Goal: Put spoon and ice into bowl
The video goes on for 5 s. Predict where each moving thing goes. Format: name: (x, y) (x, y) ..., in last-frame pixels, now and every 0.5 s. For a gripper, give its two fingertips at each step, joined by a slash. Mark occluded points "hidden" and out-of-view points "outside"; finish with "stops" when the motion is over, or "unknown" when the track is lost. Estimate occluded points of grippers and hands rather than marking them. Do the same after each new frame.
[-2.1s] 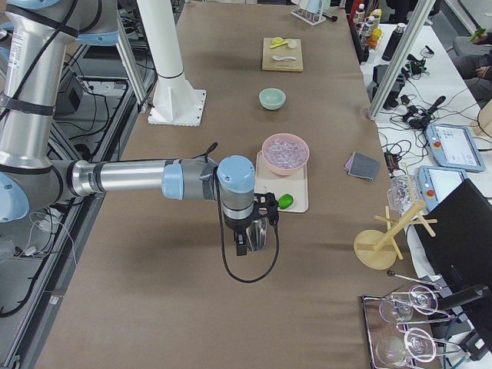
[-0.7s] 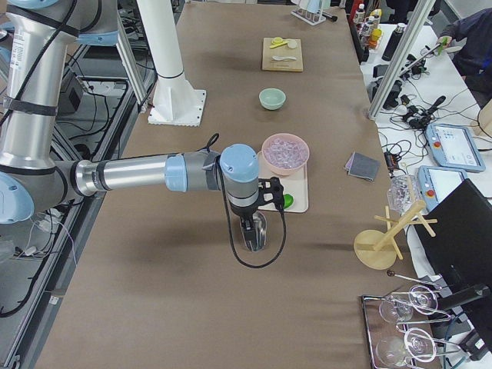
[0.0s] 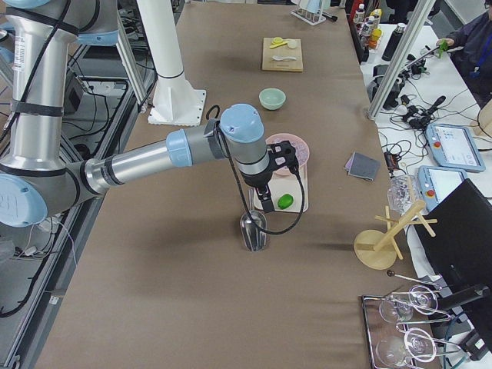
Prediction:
robot's left gripper: outside outside outside (297, 1)/(293, 7) (297, 16)/(295, 21) (297, 34)/(296, 40) stops
robot's right gripper: (261, 184)/(269, 209) (262, 184)/(270, 210) (276, 166)/(286, 190) (289, 132)/(295, 154) (287, 121)/(288, 139) (281, 121)/(279, 136) (282, 130)/(280, 144) (284, 142)/(281, 154) (286, 144)/(283, 151) stops

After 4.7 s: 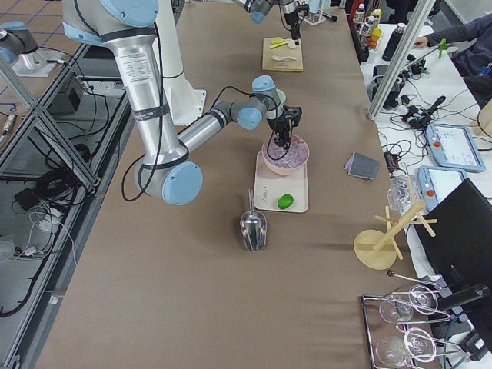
clear ice cube: (284, 151) (284, 151) (284, 151) (284, 151) (284, 151) (284, 151) (283, 142) (283, 133) (280, 118) (277, 104) (275, 99)
robot's right gripper: (288, 142)/(287, 148) (288, 144)/(286, 150) (288, 143)/(286, 151) (288, 145)/(286, 152) (287, 145)/(285, 151) (287, 146)/(285, 151) (286, 144)/(284, 149) (285, 128)/(284, 133) (288, 107)/(287, 112) (281, 95)/(280, 100) (270, 93)/(269, 97)

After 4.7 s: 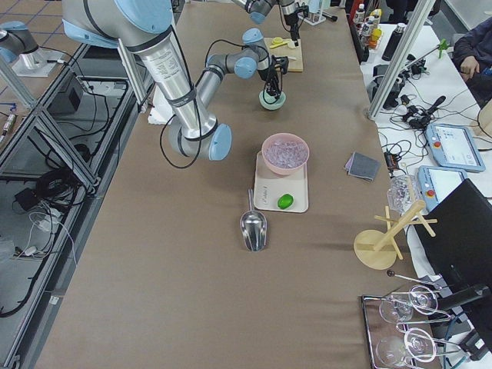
robot's left gripper: (297, 38)/(295, 45) (296, 39)/(295, 46) (296, 39)/(295, 46) (293, 43)/(294, 50) (288, 53)/(289, 60) (287, 56)/(287, 61) (287, 58)/(287, 59) (289, 57)/(289, 58) (285, 70)/(285, 70) (277, 86)/(278, 86) (277, 90)/(278, 91)
robot's right gripper: (276, 93)/(275, 98) (267, 95)/(266, 99) (269, 91)/(267, 99) (289, 84)/(286, 96) (303, 91)/(303, 105) (303, 94)/(303, 108) (303, 94)/(303, 108) (302, 99)/(303, 113) (305, 114)/(307, 128) (308, 125)/(314, 141) (308, 130)/(314, 145)

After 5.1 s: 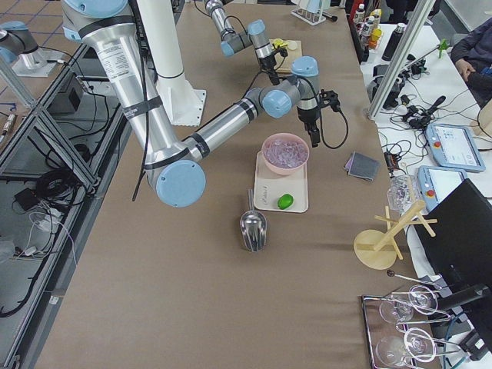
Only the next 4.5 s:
robot's left gripper: (277, 89)/(279, 91) (281, 77)/(282, 83) (287, 48)/(285, 57) (291, 14)/(286, 24) outside/(282, 4) outside outside outside stops
robot's right gripper: (308, 131)/(315, 146) (307, 145)/(316, 162) (289, 193)/(300, 213) (267, 227)/(275, 250) (257, 239)/(262, 265) (253, 234)/(257, 260) (252, 226)/(255, 252) stops

